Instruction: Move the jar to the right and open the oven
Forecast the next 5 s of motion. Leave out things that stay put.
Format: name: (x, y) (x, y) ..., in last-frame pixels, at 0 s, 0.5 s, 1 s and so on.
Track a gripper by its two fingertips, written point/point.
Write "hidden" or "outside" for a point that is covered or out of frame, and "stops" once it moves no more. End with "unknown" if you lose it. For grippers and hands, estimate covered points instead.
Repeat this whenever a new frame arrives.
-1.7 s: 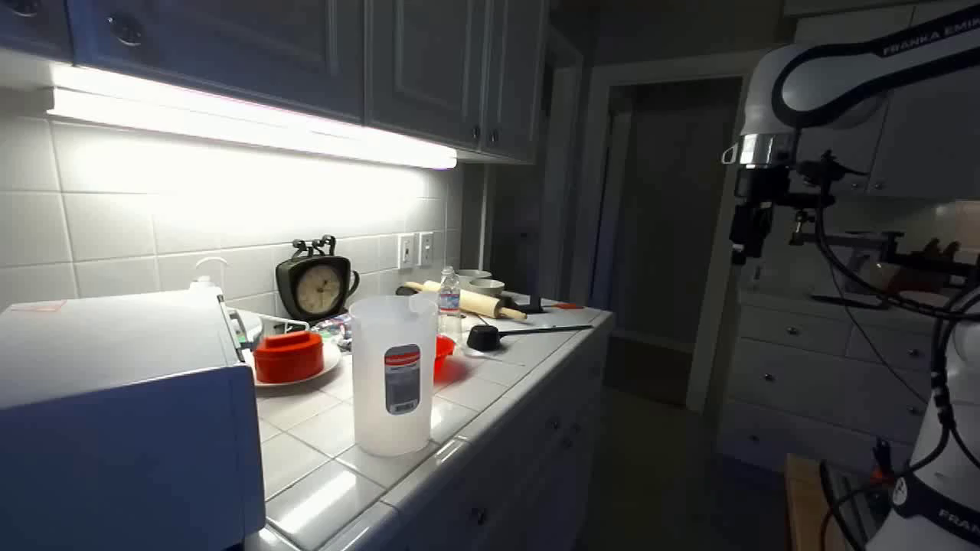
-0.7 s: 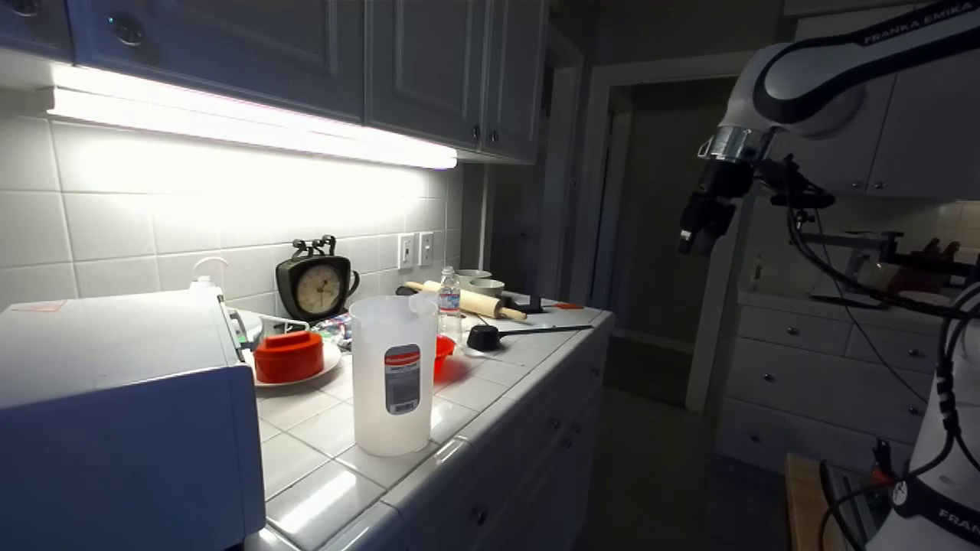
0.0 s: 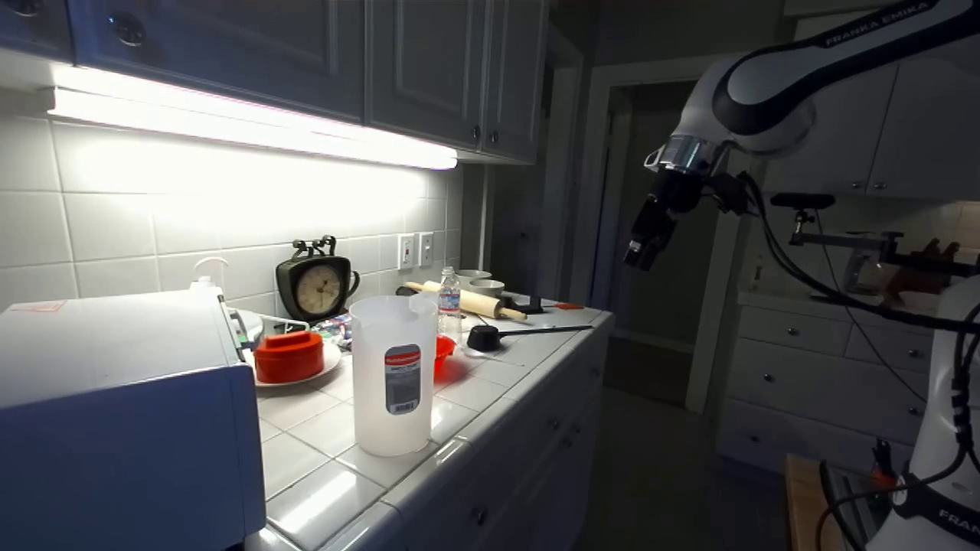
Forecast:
gripper: (642, 267)/(629, 263) (640, 269)/(627, 266) (607, 281)/(588, 271) (561, 290)/(546, 283) (521, 291)/(507, 288) (527, 291)/(509, 287) (522, 296)/(493, 287) (480, 296)/(445, 287) (451, 310)/(415, 308) (429, 315)/(406, 313) (432, 320)/(429, 320)

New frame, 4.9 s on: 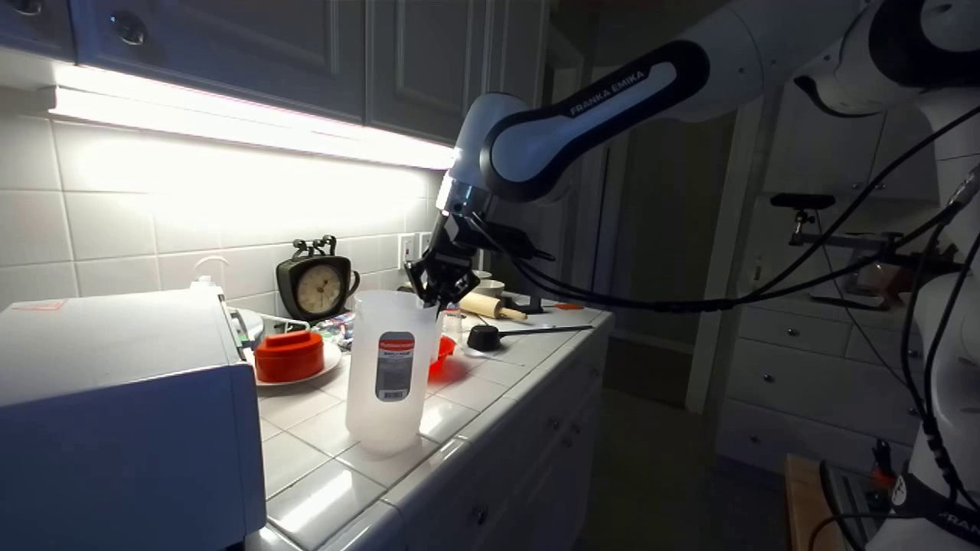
translucent plastic jar: (390, 372) (409, 360) (427, 349) (449, 337) (466, 329) (476, 328) (482, 328) stops
gripper: (431, 319)/(427, 319) (438, 320)/(435, 320) (452, 304)/(449, 304) (479, 294)/(477, 294) (495, 290)/(493, 290) (503, 290)/(501, 290) (508, 289)/(507, 289) (510, 291)/(508, 291) (518, 291)/(504, 292) (521, 266)/(495, 266) (502, 252)/(479, 255)

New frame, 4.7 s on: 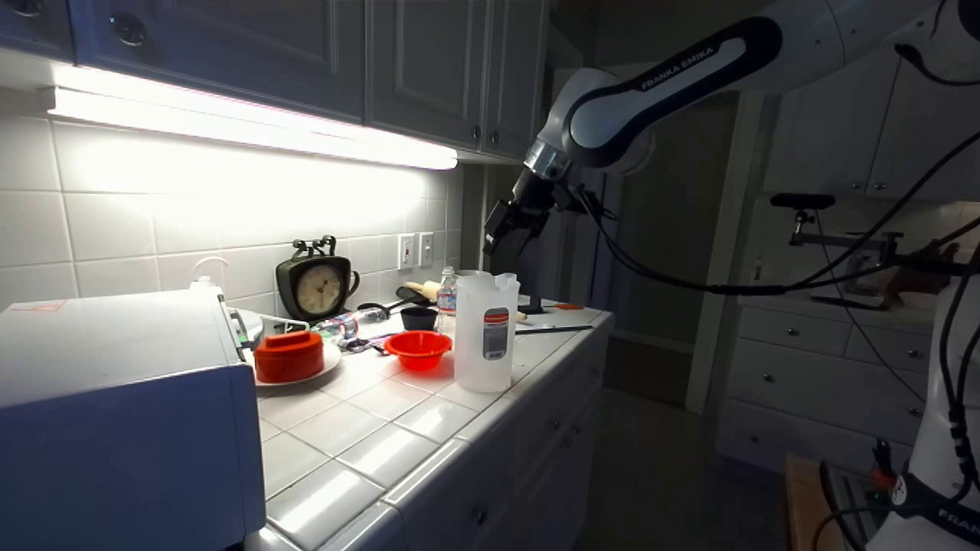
gripper: (516, 252)/(490, 252) (487, 256)/(467, 261) (474, 260)/(455, 268) (464, 276)/(438, 281) (440, 291)/(402, 293) (436, 287)/(395, 284) (409, 278)/(360, 262) (380, 288)/(325, 272) (353, 311)/(292, 297) (334, 325)/(270, 312) (320, 333)/(254, 320)

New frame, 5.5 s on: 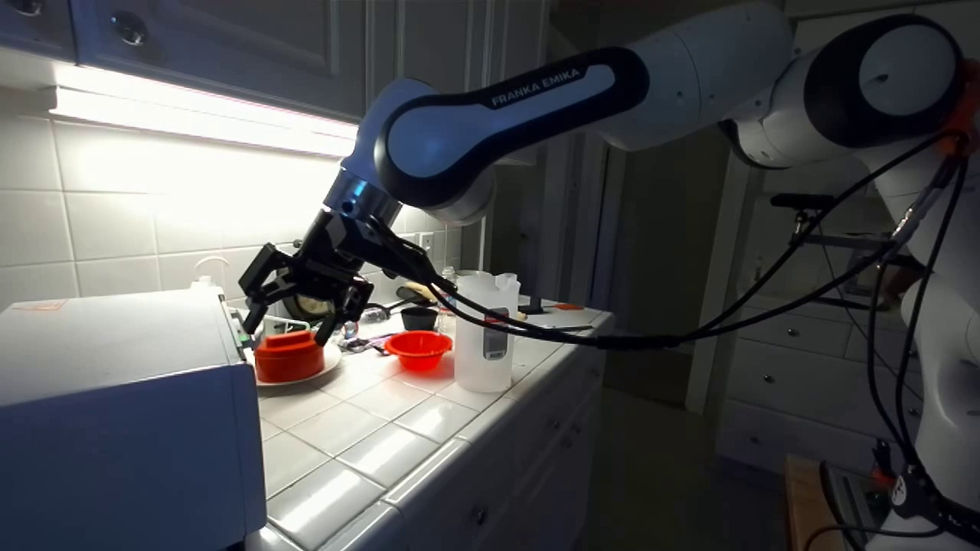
glass toaster oven door: (243, 384) (250, 384) (257, 384) (264, 384) (272, 386) (275, 386) (277, 388) (280, 389) (283, 389) (287, 392) (290, 395)
gripper: (319, 339)/(253, 328) (300, 343)/(256, 336) (303, 347)/(261, 342) (314, 349)/(277, 345) (324, 351)/(289, 348) (329, 352)/(294, 350) (339, 352)/(302, 352) (343, 353)/(308, 354) (347, 355)/(313, 355) (355, 358)/(322, 359) (362, 361)/(329, 363)

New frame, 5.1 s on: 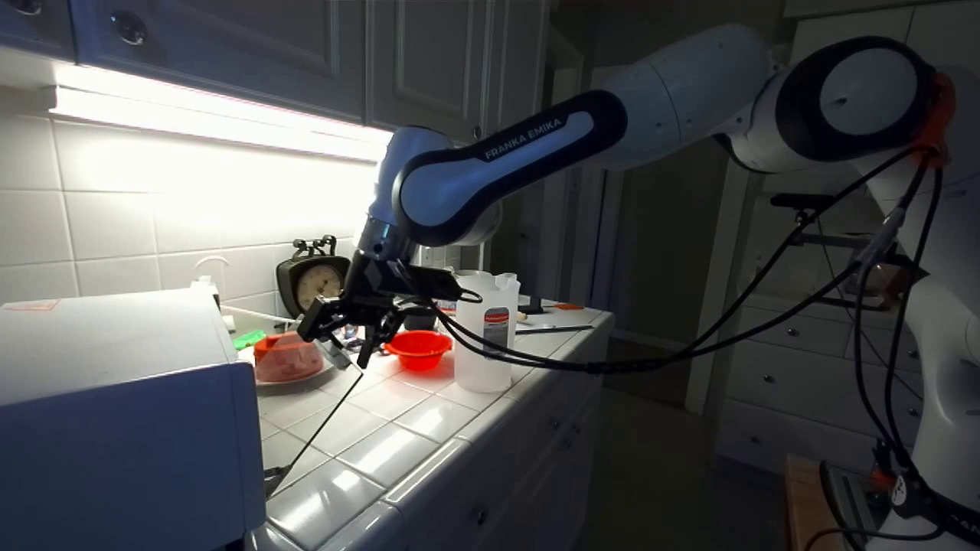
glass toaster oven door: (291, 395) (292, 396) (293, 398) (294, 398) (296, 400) (297, 403) (299, 405) (301, 407) (302, 410) stops
gripper: (363, 362)/(330, 364) (366, 366)/(335, 367) (368, 367)/(337, 368) (370, 369)/(339, 371) (372, 372)/(343, 374) (377, 376)/(347, 378) (378, 378)/(349, 380) (382, 382)/(353, 385) (387, 388)/(359, 391) (389, 391)/(361, 395) (392, 394)/(363, 398)

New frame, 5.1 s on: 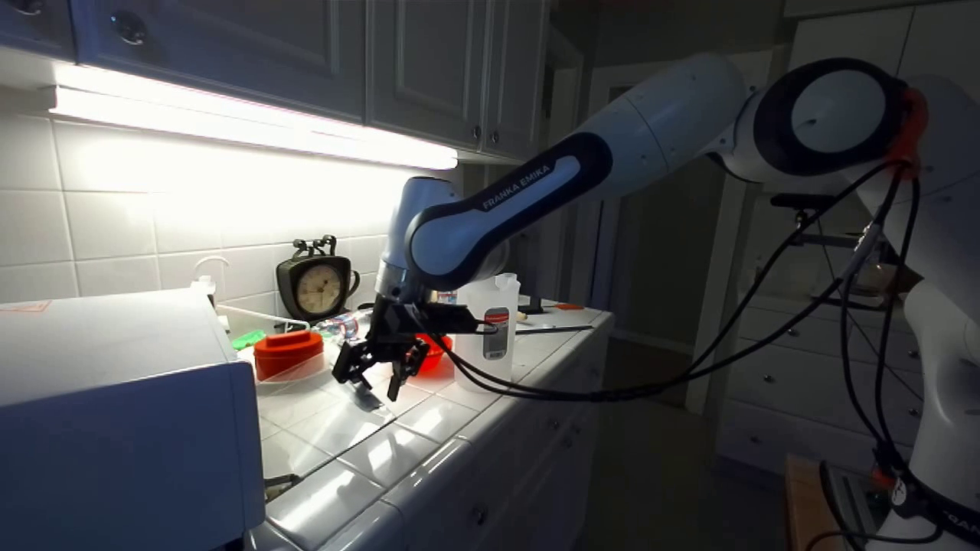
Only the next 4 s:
gripper: (393, 395)/(365, 399) (400, 400)/(372, 405) (402, 399)/(371, 405) (415, 390)/(368, 399) (417, 393)/(372, 404) (423, 390)/(375, 405) (419, 350)/(368, 361) (426, 331)/(375, 341) (424, 287)/(378, 291)

